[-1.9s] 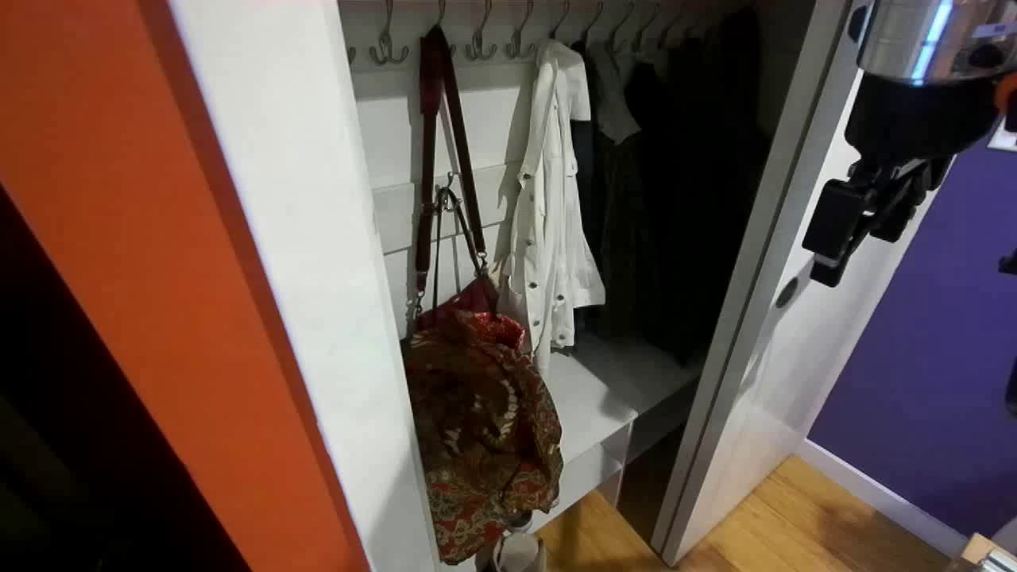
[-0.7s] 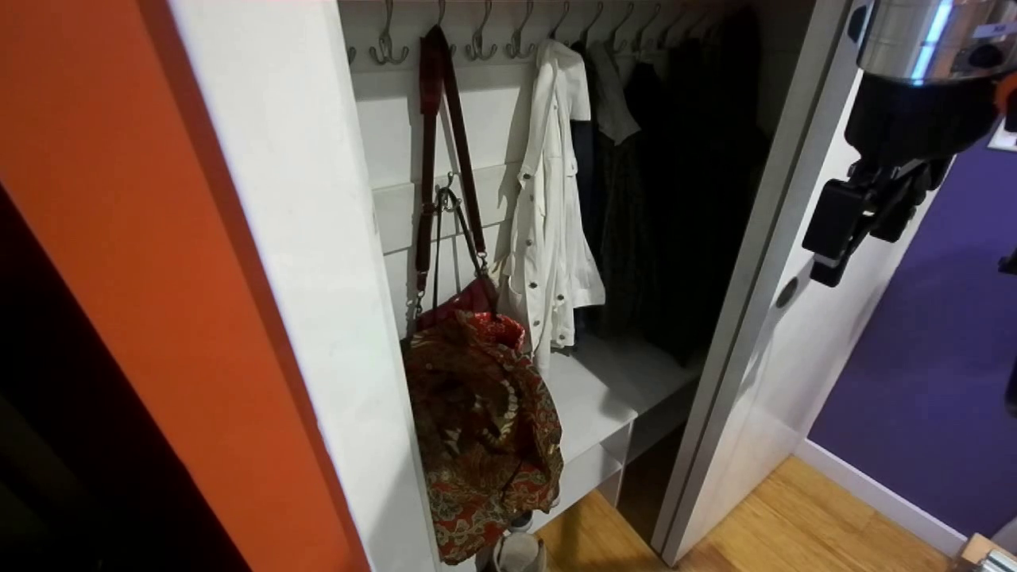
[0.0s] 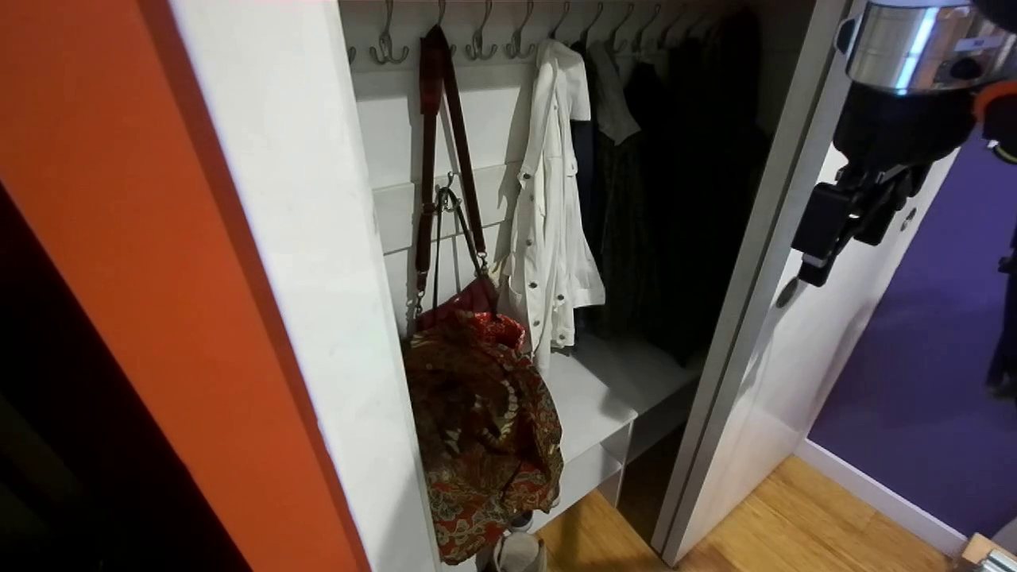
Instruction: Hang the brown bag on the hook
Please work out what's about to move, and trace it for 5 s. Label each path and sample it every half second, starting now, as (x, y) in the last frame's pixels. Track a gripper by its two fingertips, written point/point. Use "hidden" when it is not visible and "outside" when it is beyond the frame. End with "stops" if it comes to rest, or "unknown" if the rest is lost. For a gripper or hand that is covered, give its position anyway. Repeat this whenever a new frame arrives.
gripper: (867, 241)/(814, 278) (767, 200)/(739, 235) (670, 181)/(644, 208) (605, 186)/(580, 210) (600, 187)/(574, 210) (540, 206)/(506, 226) (487, 219)/(448, 233) (474, 224)/(434, 236) (474, 223)/(434, 236) (469, 248)/(430, 265) (441, 251)/(404, 273)

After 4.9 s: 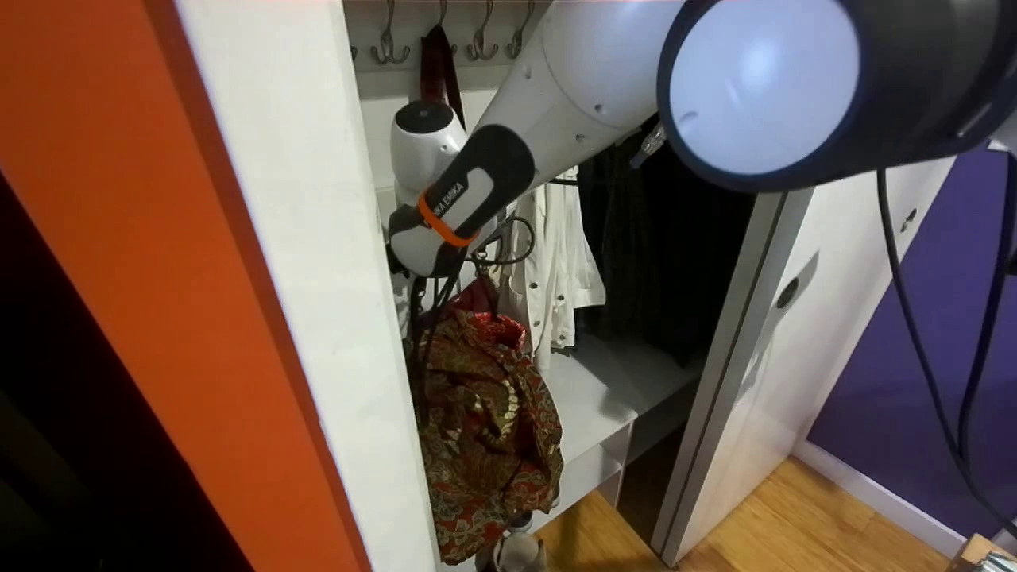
gripper: (446, 252)/(408, 273) (438, 254)/(402, 276) (440, 248)/(404, 269) (434, 240)/(397, 257) (415, 242)/(376, 258) (400, 246)/(361, 262) (393, 245)/(356, 262) (379, 244)/(357, 254) (365, 245)/(364, 246) (367, 228)/(366, 229) (365, 235)/(365, 235)

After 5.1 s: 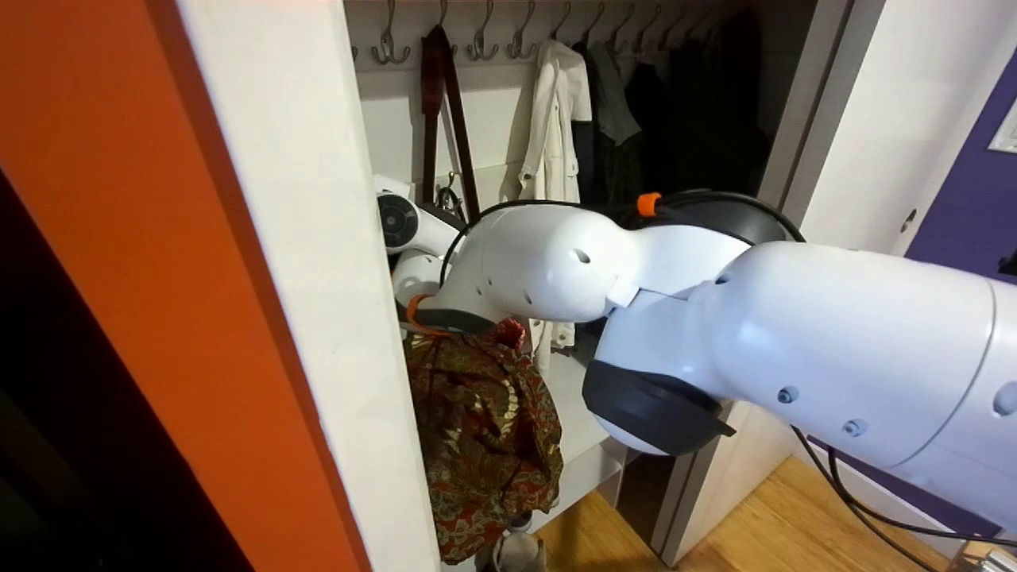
gripper: (366, 235)/(365, 235) (370, 227)/(369, 228) (366, 216)/(365, 217) (368, 208)/(367, 208) (363, 200)/(363, 200) (362, 196)/(361, 197) (358, 177)/(357, 178) (374, 173)/(374, 174) (377, 165)/(376, 166) (379, 107)/(378, 107) (380, 89)/(379, 90)

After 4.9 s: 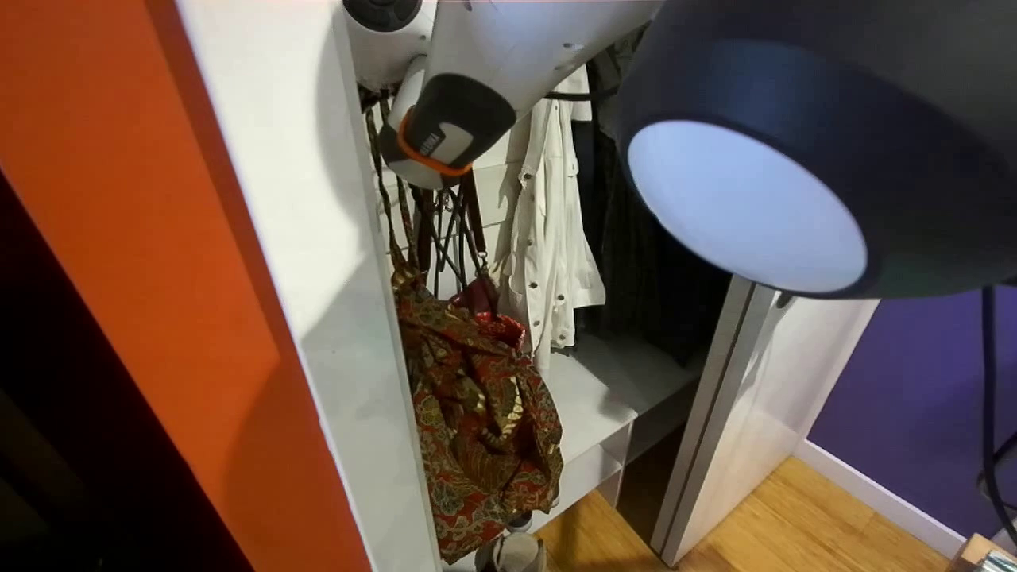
brown patterned fabric bag: (474, 415) (474, 410) (475, 405) (475, 402) (475, 399) (474, 395) (473, 390) stops
gripper: (380, 88)/(379, 89) (385, 74)/(384, 75) (401, 57)/(401, 57) (406, 52)/(406, 53) (410, 48)/(410, 49) (399, 44)/(398, 45) (392, 30)/(391, 30) (394, 27)/(393, 28) (391, 28)/(390, 28) (393, 26)/(393, 27) (418, 8)/(418, 8)

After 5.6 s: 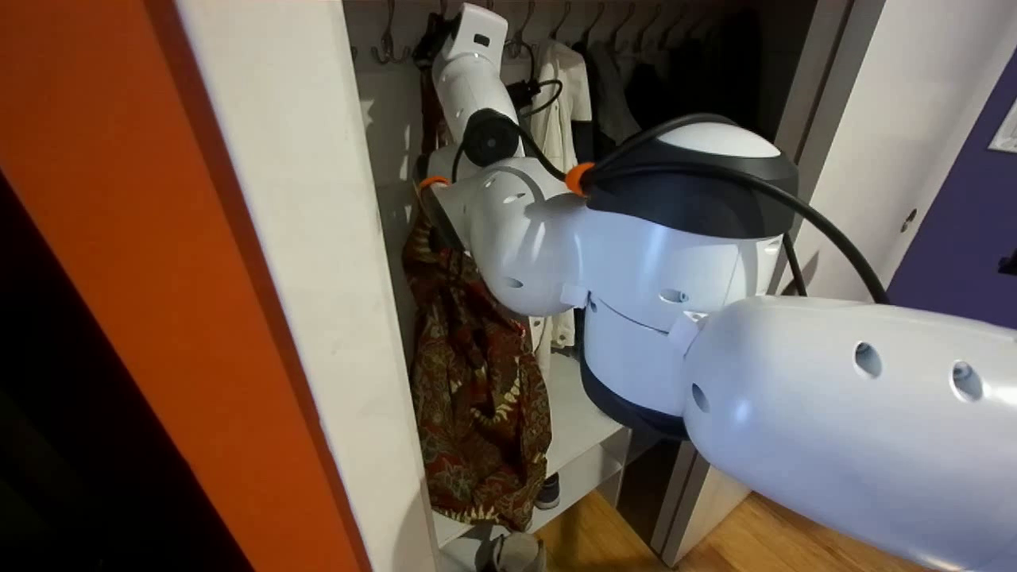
gripper: (437, 21)/(436, 21) (449, 29)/(448, 30) (420, 37)/(419, 37) (402, 38)/(401, 39) (406, 35)/(405, 35) (413, 26)/(412, 27) (419, 37)/(418, 38) (410, 43)/(410, 43) (415, 49)/(411, 50) stops

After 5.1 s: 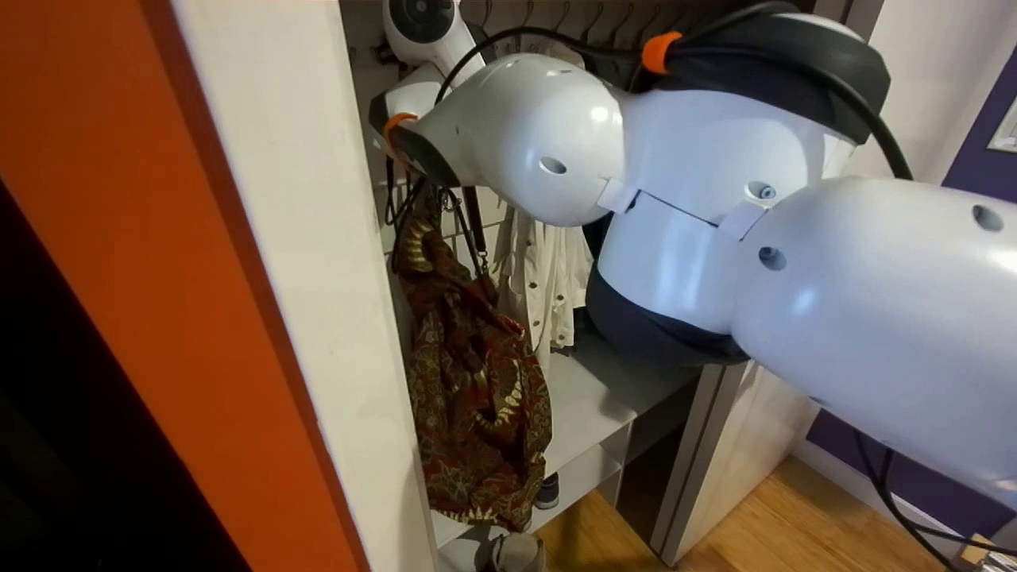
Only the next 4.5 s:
gripper: (420, 50)/(411, 53) (421, 51)/(411, 53) (420, 59)/(410, 58) (403, 85)/(393, 83) (405, 90)/(395, 88) (402, 87)/(392, 86) (402, 103)/(392, 102) (401, 111)/(391, 109) (415, 100)/(406, 95) (413, 118)/(406, 111)

